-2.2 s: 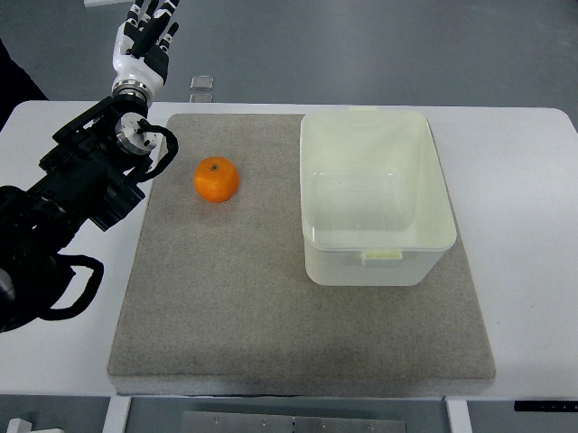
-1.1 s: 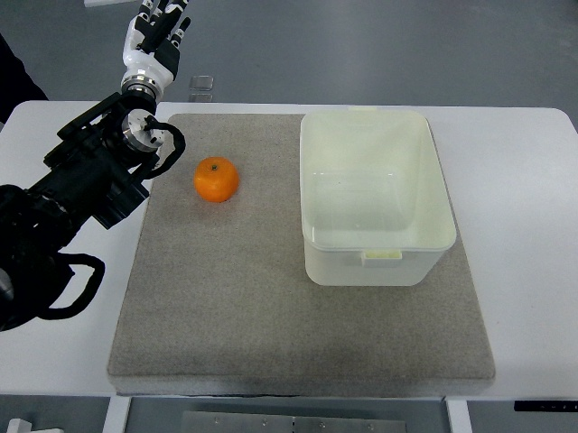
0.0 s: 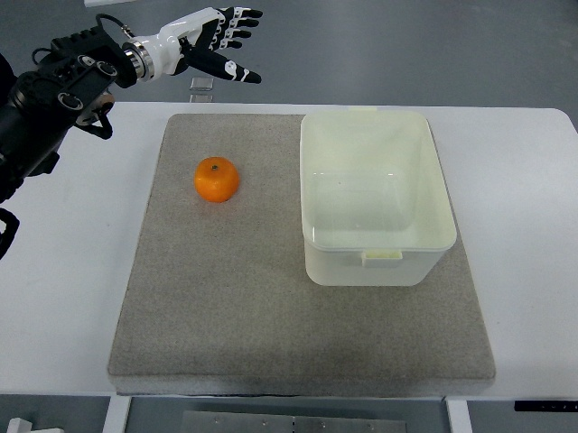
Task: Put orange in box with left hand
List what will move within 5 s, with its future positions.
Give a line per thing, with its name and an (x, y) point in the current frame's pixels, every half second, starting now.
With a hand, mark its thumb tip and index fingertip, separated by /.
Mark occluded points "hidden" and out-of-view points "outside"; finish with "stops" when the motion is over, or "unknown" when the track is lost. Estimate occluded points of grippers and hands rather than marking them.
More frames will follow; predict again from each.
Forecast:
left black-and-white robot hand: (259, 79)/(261, 14) (231, 119)/(271, 61) (192, 141)/(245, 96) (191, 164)/(250, 128) (190, 178)/(250, 144) (187, 189)/(247, 157) (184, 199)/(245, 169) (186, 202)/(244, 174) (190, 201)/(244, 175) (194, 204)/(243, 181) (194, 206)/(236, 186)

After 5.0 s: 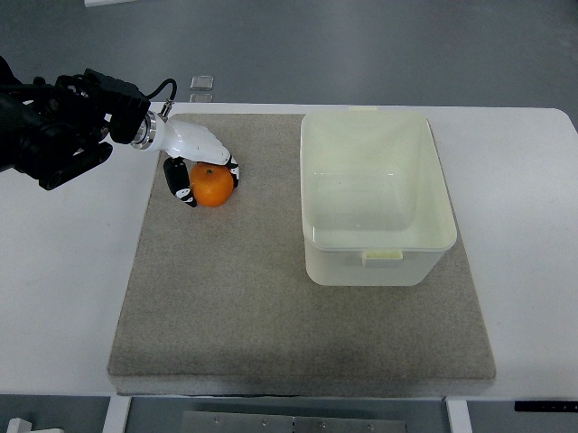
orange: (211, 184) (221, 173) (236, 140) (263, 101) (314, 96) (369, 120) (390, 143) (387, 170) (385, 190) (387, 176) (389, 178)
left black-and-white robot hand: (194, 206)/(236, 186) (204, 195)/(246, 174) (220, 164)/(263, 140) (246, 127)/(292, 101) (295, 124)/(345, 96) (346, 147)/(401, 123) (366, 169)/(422, 146) (364, 170)/(427, 141) (361, 169)/(431, 134) (338, 148)/(410, 107) (265, 95)/(322, 44)

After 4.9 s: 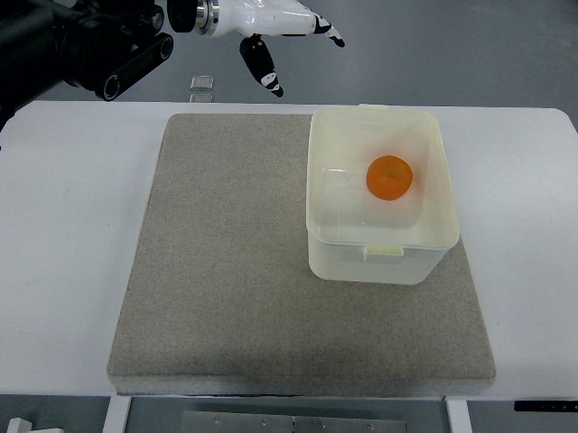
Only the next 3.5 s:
left black-and-white robot hand: (281, 96)/(342, 46) (216, 95)/(260, 39) (204, 51)/(213, 0) (196, 0)/(153, 0) (155, 0)/(105, 0) (182, 20)/(156, 1) (186, 17)/(164, 4) (182, 5)/(159, 0)

